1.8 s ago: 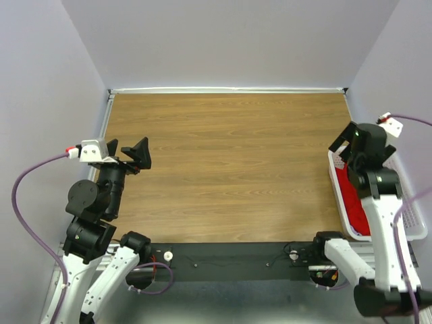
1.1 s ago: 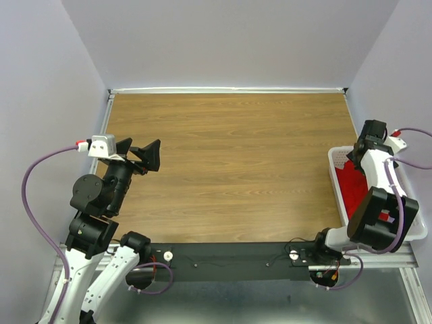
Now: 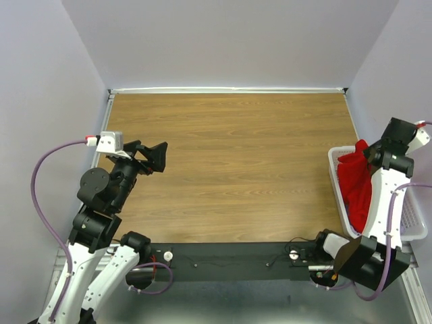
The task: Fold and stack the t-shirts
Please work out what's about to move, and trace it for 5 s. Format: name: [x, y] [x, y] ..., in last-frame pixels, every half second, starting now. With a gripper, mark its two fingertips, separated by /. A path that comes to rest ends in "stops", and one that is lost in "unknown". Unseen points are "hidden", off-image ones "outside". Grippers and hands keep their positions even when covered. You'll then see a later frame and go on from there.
red t-shirt: [361, 186] [340, 135] [225, 142] [202, 153] [197, 155] [197, 155] [195, 154] [194, 154] [196, 157] stops
robot's left gripper: [142, 140]/[166, 142] [141, 138]/[165, 140] [131, 137]/[157, 139] [130, 145]/[155, 147] [160, 160]/[180, 153] [157, 163]/[174, 153] [171, 147]/[186, 142] [180, 124]/[197, 121] [176, 177]/[191, 173] [182, 191]/[194, 187] [178, 200]/[191, 196]
robot's right gripper: [372, 155]/[372, 155] [329, 86]/[329, 86] [204, 104]/[206, 104] [222, 141]/[237, 140] [245, 131]/[256, 130] [238, 137]/[248, 135] [234, 167]/[234, 167] [210, 185]/[220, 181] [235, 166]/[249, 164] [239, 177]/[252, 175] [238, 179]/[251, 176]

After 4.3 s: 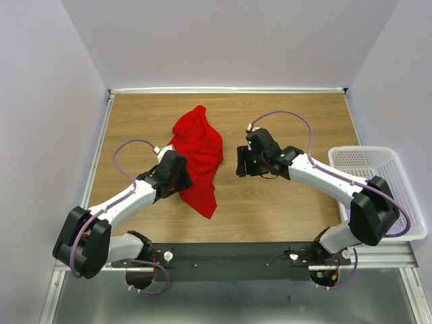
red t-shirt: [196, 159] [196, 159] [196, 159] [193, 157] [186, 152] [180, 151] [176, 143] [172, 139] [174, 123] [188, 145] [195, 166]
robot's left gripper: [179, 186]/[191, 182] [179, 198]/[192, 194] [183, 197]/[190, 194] [186, 176]/[186, 176] [178, 133]/[178, 133] [176, 99]/[176, 99] [172, 80]/[172, 80] [162, 76]/[162, 76] [130, 62]/[130, 62] [134, 114]/[134, 114] [140, 148]/[140, 148]
robot's right gripper: [237, 172]/[250, 171] [238, 178]/[251, 176] [238, 182]/[250, 179] [234, 178]/[246, 177] [220, 169]/[230, 169] [203, 172]/[213, 172] [187, 179]/[199, 177] [181, 170]/[184, 169] [216, 136]/[216, 136] [246, 160]/[253, 156] [248, 181]/[258, 177]

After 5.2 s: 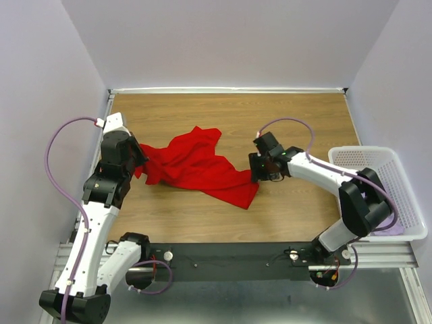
red t-shirt: [195, 167] [195, 167] [195, 167] [195, 167] [195, 167] [195, 167] [195, 167] [195, 167] [196, 167] [197, 166] [201, 103]
robot's left gripper: [139, 148]/[139, 148] [139, 148]/[139, 148] [140, 149]/[140, 149] [140, 150]/[140, 150] [140, 151]/[140, 151] [140, 152]/[140, 152] [140, 152]/[140, 152] [140, 153]/[140, 153] [140, 152]/[140, 152] [142, 148]/[142, 148] [114, 45]/[114, 45]
robot's right gripper: [252, 179]/[264, 178] [244, 170]/[260, 174] [240, 175]/[254, 179] [237, 172]/[249, 177] [238, 171]/[248, 175] [240, 177]/[250, 182] [242, 181]/[251, 185] [246, 179]/[247, 179] [250, 175]/[252, 176] [252, 170]/[252, 170] [277, 70]/[277, 70]

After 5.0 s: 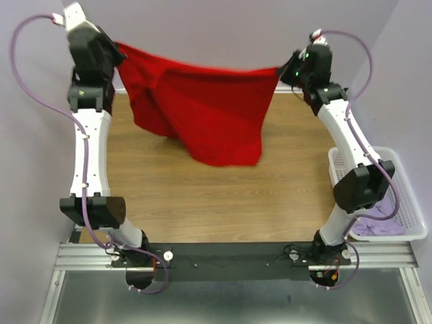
red t-shirt: [201, 103] [193, 72] [211, 139] [211, 148] [212, 151] [211, 153] [212, 150] [213, 146] [213, 146] [215, 149] [221, 164]
robot's left gripper: [114, 44]/[114, 44] [108, 46]/[108, 46] [150, 168]/[150, 168] [150, 173]/[150, 173] [139, 182]/[156, 175] [144, 166]/[153, 162] [150, 152]/[157, 149] [141, 136]/[154, 129] [144, 176]/[160, 167] [166, 153]/[176, 150] [175, 172]/[185, 170]
robot's right gripper: [278, 69]/[278, 69] [302, 58]/[302, 58] [284, 177]/[284, 177] [287, 187]/[287, 187] [287, 181]/[300, 187] [280, 174]/[288, 176] [277, 160]/[283, 162] [277, 147]/[289, 151] [280, 161]/[293, 166] [270, 153]/[277, 155] [269, 173]/[277, 176]

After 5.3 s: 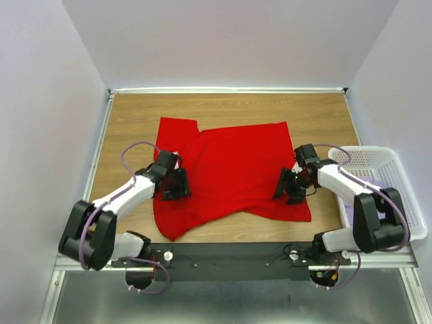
red t-shirt: [225, 173] [224, 184] stops
robot's left gripper: [178, 198]/[191, 195] [145, 158]/[158, 152] [143, 148]/[154, 145] [147, 153]/[157, 150] [157, 150]/[157, 150] [157, 150]/[157, 150] [157, 150]/[157, 150] [153, 150]/[153, 150] [149, 148]/[156, 147] [150, 142]/[158, 140] [152, 141]/[157, 140]
robot's right gripper: [273, 198]/[286, 203] [276, 171]/[288, 175] [273, 160]/[286, 163] [272, 160]/[284, 164] [273, 146]/[285, 149] [284, 126]/[292, 127] [278, 129]/[286, 128] [279, 128]/[281, 128] stops

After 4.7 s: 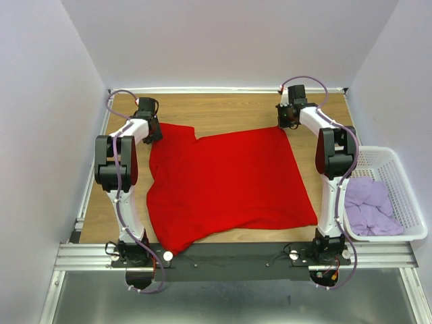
red t-shirt: [224, 184] [224, 184] [220, 176] [211, 99] [208, 72] [212, 119] [213, 157] [217, 148] stops
robot's left gripper: [150, 141]/[156, 140] [156, 140]/[156, 140] [149, 125]/[149, 125] [109, 29]/[109, 29] [51, 17]/[51, 17] [99, 33]/[99, 33] [154, 92]/[154, 92] [156, 81]/[156, 81] [151, 114]/[159, 113] [156, 145]/[158, 144] [152, 154]/[154, 154]
robot's right gripper: [279, 127]/[279, 127] [279, 127]/[279, 127] [282, 119]/[282, 119] [303, 53]/[303, 53] [337, 40]/[337, 40] [322, 65]/[322, 65] [287, 120]/[287, 120] [288, 103]/[288, 103] [292, 105]/[303, 103] [276, 132]/[284, 134] [271, 162]/[278, 166]

